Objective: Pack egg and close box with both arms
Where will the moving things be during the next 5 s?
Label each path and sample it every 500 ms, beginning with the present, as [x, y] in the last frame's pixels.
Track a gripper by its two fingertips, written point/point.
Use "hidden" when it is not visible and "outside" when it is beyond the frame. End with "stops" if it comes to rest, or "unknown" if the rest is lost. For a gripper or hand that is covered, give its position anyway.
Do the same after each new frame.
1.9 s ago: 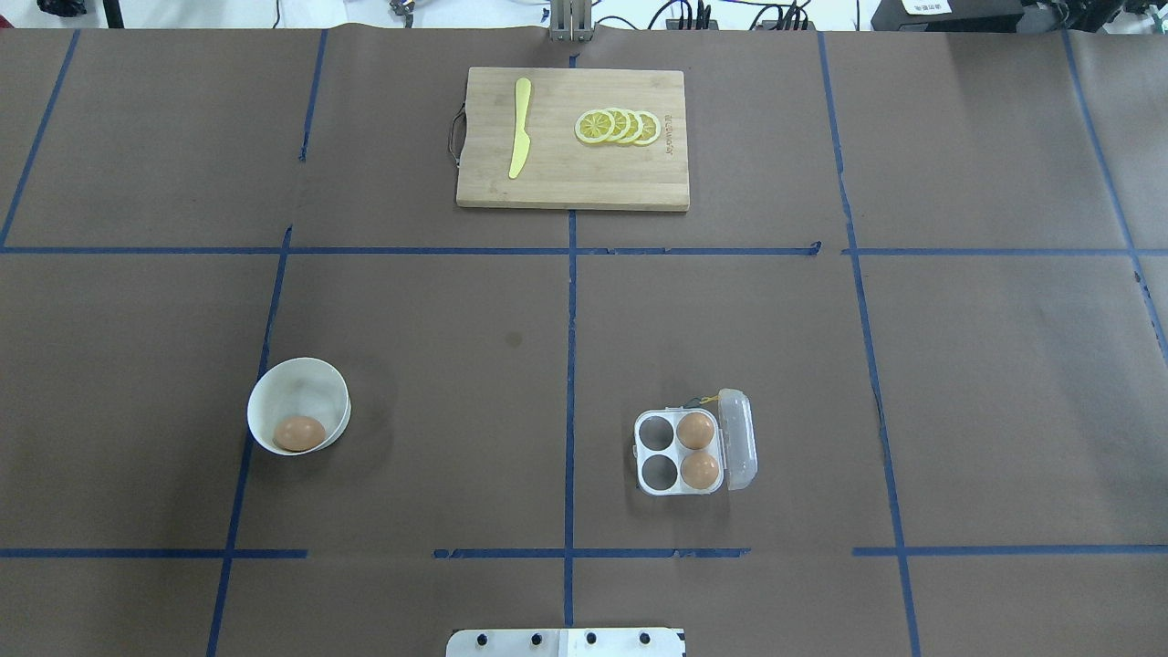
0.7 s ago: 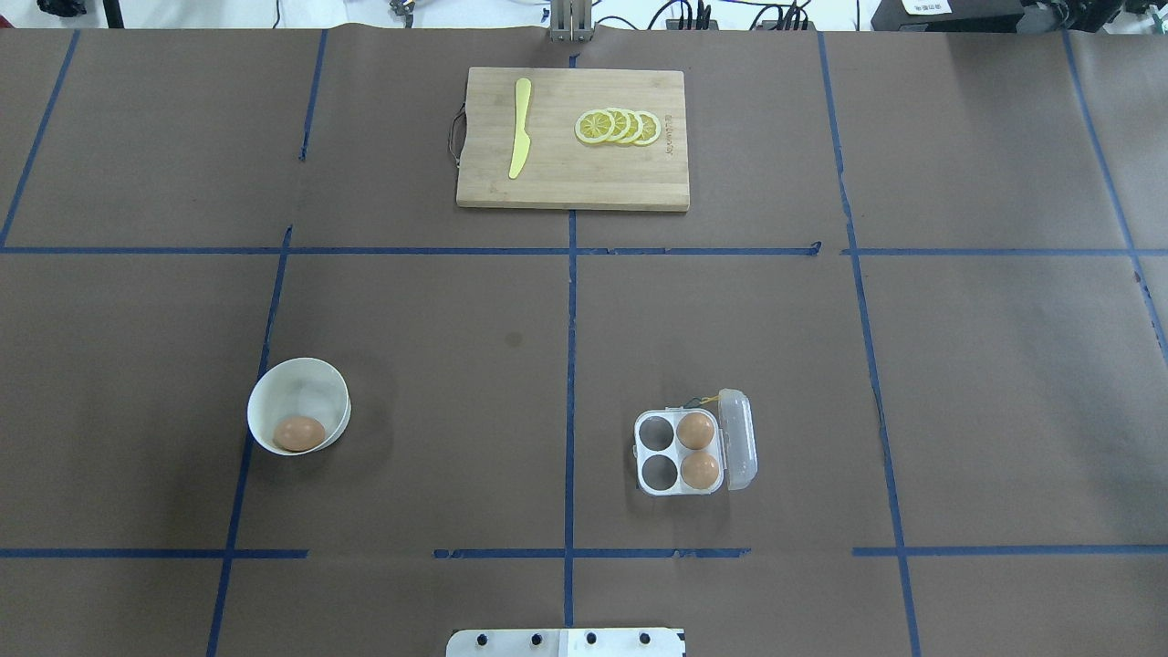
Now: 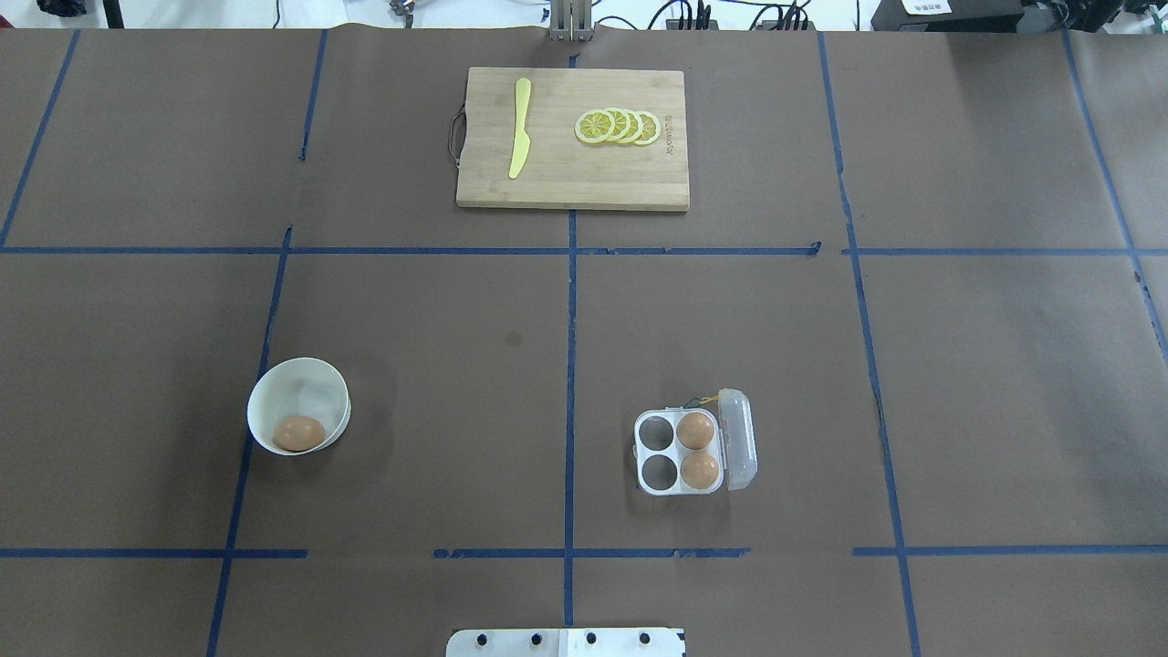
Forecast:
brown egg: [299, 433] [299, 433] [299, 433] [299, 433] [299, 433] [299, 433] [299, 431] [302, 422] [322, 407] [341, 388] [433, 339]
left gripper: outside outside [196, 271]/[155, 222] [258, 352]/[227, 308] [309, 420]/[285, 380] [312, 432]/[289, 394] [314, 440]/[292, 404] [318, 439]/[294, 404] [337, 424]/[315, 391] [357, 406]/[336, 373] [451, 359]/[429, 322]

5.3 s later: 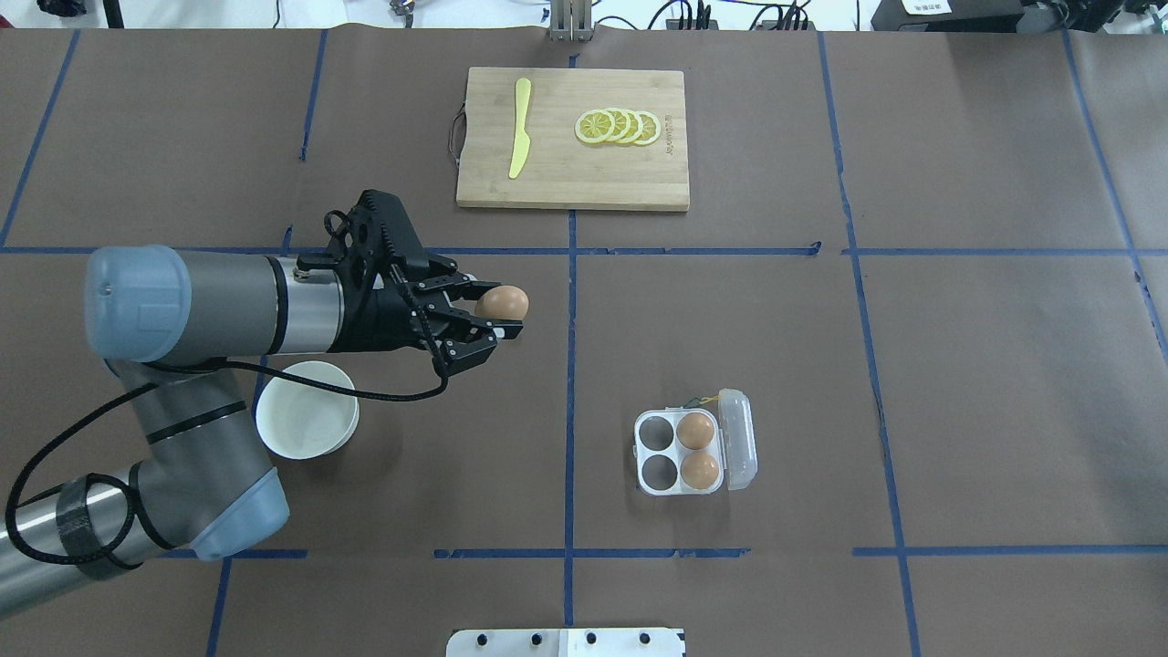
brown egg: [504, 305] [598, 357] [637, 401] [661, 433] stops
left gripper: [522, 327]/[500, 287] [614, 379]/[594, 337] [655, 423]/[636, 374] [685, 461]/[660, 399] [689, 455]/[655, 381] [683, 433]/[647, 355] [514, 291]/[500, 190] [409, 204]/[409, 88] outside outside outside

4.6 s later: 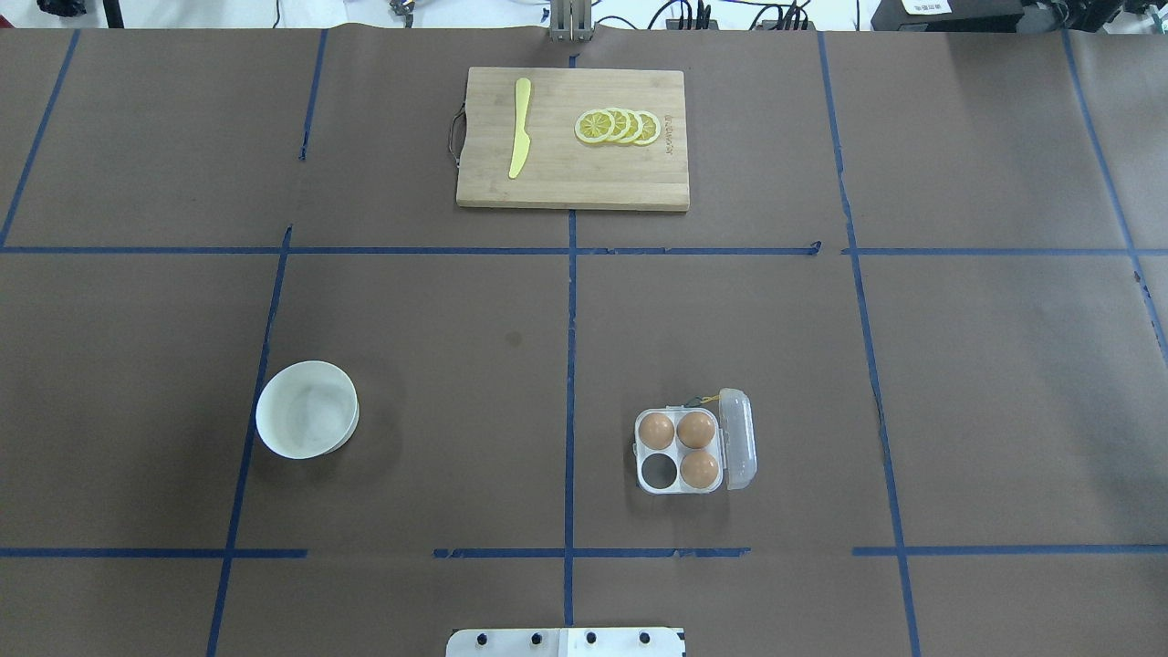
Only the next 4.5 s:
right gripper: outside [1121, 252]/[1124, 261] [974, 301]/[974, 314] [820, 349]/[820, 364] [717, 371]/[722, 388] [683, 363]/[694, 382] [815, 314]/[824, 332] [1035, 275]/[1036, 294] outside outside

